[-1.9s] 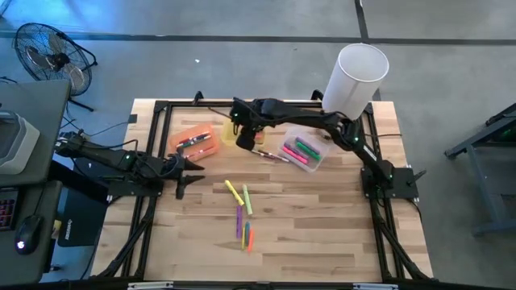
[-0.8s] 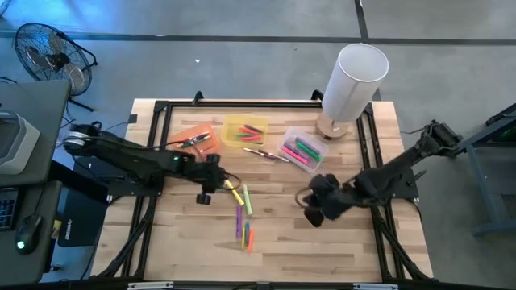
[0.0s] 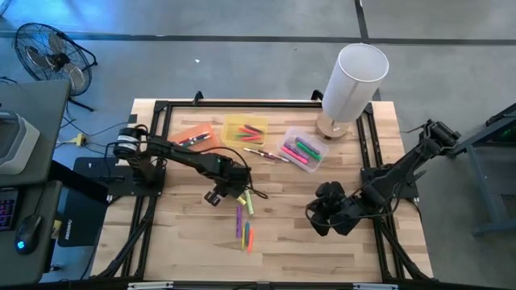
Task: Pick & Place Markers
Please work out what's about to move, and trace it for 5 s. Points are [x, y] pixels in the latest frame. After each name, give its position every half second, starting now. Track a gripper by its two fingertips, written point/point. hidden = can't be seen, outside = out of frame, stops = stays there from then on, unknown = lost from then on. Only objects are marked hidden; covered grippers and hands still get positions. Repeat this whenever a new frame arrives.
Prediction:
yellow highlighter: [235, 193] hidden hidden [303, 136] [305, 156] stops
light green highlighter: [248, 200] [266, 194] [283, 188] [299, 183] [305, 180] [305, 180] [304, 180] [305, 180] [304, 181] [303, 182] hidden
robot's left gripper: [230, 187]/[228, 191] [231, 185]/[230, 188] [271, 141]/[270, 144] [297, 130]/[295, 134] [301, 133]/[298, 138] [284, 152]/[284, 153] [263, 198]/[263, 198] [225, 202]/[225, 202] [208, 200]/[208, 200] [205, 204]/[205, 204] [205, 204]/[205, 204]
robot's right gripper: [307, 208]/[307, 208] [326, 213]/[326, 213] [328, 213]/[328, 213] [335, 220]/[335, 220] [337, 218]/[337, 218] [337, 216]/[337, 216] [335, 220]/[335, 220] [303, 219]/[303, 219] [292, 214]/[292, 214] [307, 195]/[310, 194] [303, 190]/[310, 186]

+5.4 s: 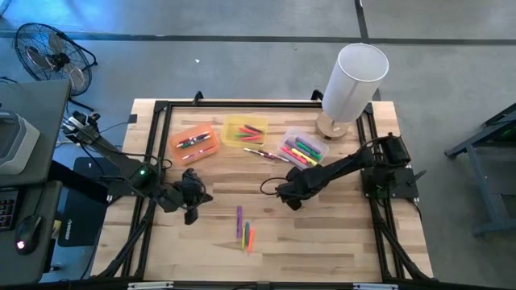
robot's left gripper: [212, 199]/[212, 199] [237, 196]/[240, 202] [257, 199]/[260, 204] [254, 199]/[257, 204] [252, 205]/[256, 208] [255, 228]/[259, 229] [261, 249]/[261, 249] [245, 255]/[245, 255] [248, 234]/[248, 234] [253, 224]/[253, 224] [266, 225]/[266, 225]
robot's right gripper: [304, 190]/[305, 188] [303, 170]/[305, 167] [305, 147]/[306, 145] [309, 153]/[312, 148] [312, 154]/[314, 151] [320, 172]/[321, 172] [322, 178]/[322, 178] stops

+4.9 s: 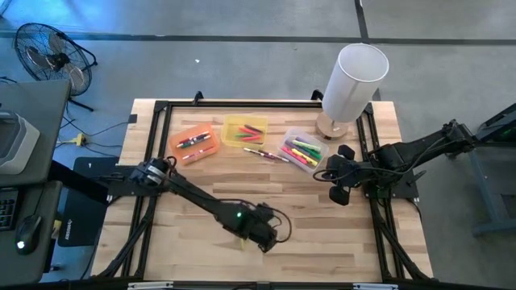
purple highlighter: hidden hidden [238, 222] hidden hidden hidden hidden hidden hidden [190, 185] [181, 179]
robot's left gripper: [263, 225]/[263, 225] [263, 229]/[263, 230] [260, 221]/[258, 231] [245, 225]/[245, 235] [239, 234]/[244, 242] [237, 232]/[242, 237] [236, 231]/[237, 232] [245, 215]/[247, 216] [253, 155]/[254, 156] [242, 126]/[243, 127] [240, 129]/[241, 132]
robot's right gripper: [322, 177]/[322, 177] [322, 177]/[322, 177] [322, 174]/[322, 174] [321, 170]/[321, 170] [321, 170]/[321, 170] [321, 171]/[321, 171] [322, 173]/[322, 173] [322, 173]/[322, 173] [320, 169]/[320, 169] [314, 164]/[314, 164] [310, 162]/[310, 162]

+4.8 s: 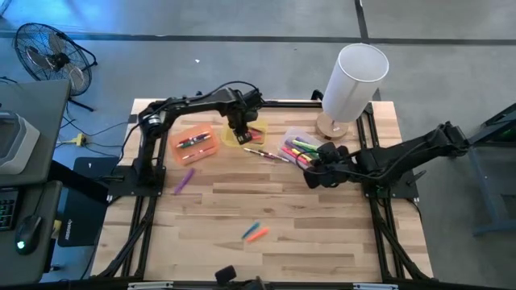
robot's left gripper: [240, 130]/[241, 133] [243, 131]/[245, 133] [251, 168]/[251, 168] [224, 189]/[224, 189] [207, 186]/[207, 186] [202, 188]/[202, 188] [201, 190]/[201, 190] [201, 188]/[201, 188] [202, 184]/[202, 184] [203, 178]/[203, 179] [203, 176]/[204, 177]
robot's right gripper: [310, 162]/[310, 162] [309, 162]/[309, 162] [308, 169]/[308, 169] [299, 175]/[299, 175] [264, 198]/[264, 198] [256, 228]/[254, 223] [256, 228]/[254, 224] [259, 211]/[259, 210] [258, 188]/[258, 187] [248, 142]/[248, 141] [252, 134]/[253, 131]

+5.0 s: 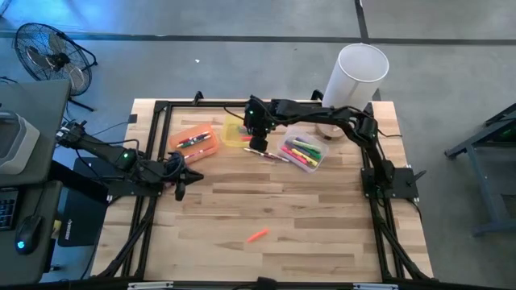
purple highlighter: hidden hidden hidden hidden hidden [189, 192] [209, 190] [233, 188] [256, 183] [273, 165] [287, 171]
robot's left gripper: [203, 176]/[204, 177] [201, 175]/[203, 180] [183, 181]/[188, 186] [175, 179]/[180, 185] [172, 176]/[177, 182] [184, 191]/[187, 195] [194, 202]/[196, 205] [213, 202]/[214, 204] [258, 182]/[260, 184] [274, 166]/[275, 169] [290, 173]/[291, 176]
robot's right gripper: [252, 134]/[253, 131] [257, 137]/[259, 133] [254, 160]/[255, 159] [252, 167]/[253, 166] [252, 166]/[253, 166] [253, 165]/[253, 164] [254, 167]/[254, 167] [281, 201]/[281, 201] [291, 182]/[292, 181] [287, 170]/[287, 164] [282, 171]/[282, 163]

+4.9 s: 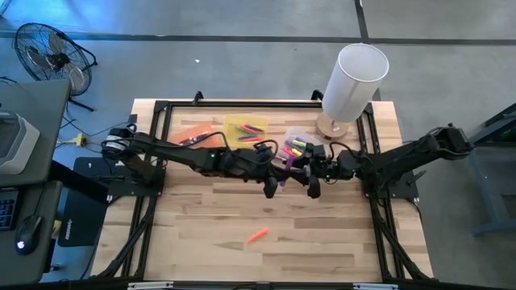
purple highlighter: [286, 171] [291, 170] [291, 168] [294, 147] [301, 158] [303, 159] hidden [302, 158] stops
white pen with olive grip: hidden hidden hidden [259, 153] [259, 153] [259, 153] [259, 153] hidden hidden hidden [233, 180]
white pen with purple grip: [273, 156] [273, 156] [273, 156] [273, 156] [273, 156] [273, 156] [273, 156] [273, 156] [273, 156] [272, 160] [255, 180]
robot's left gripper: [287, 172]/[289, 174] [292, 174]/[293, 177] [285, 171]/[290, 180] [252, 165]/[259, 174] [222, 176]/[228, 182] [208, 175]/[210, 184] [196, 166]/[197, 176] stops
robot's right gripper: [282, 171]/[282, 164] [282, 169]/[282, 166] [282, 167]/[282, 164] [288, 146]/[289, 143] [297, 152]/[299, 148] [289, 147]/[292, 144] [267, 164]/[267, 164] [264, 159]/[264, 159] [271, 151]/[271, 151] [273, 156]/[273, 156] [264, 168]/[264, 168]

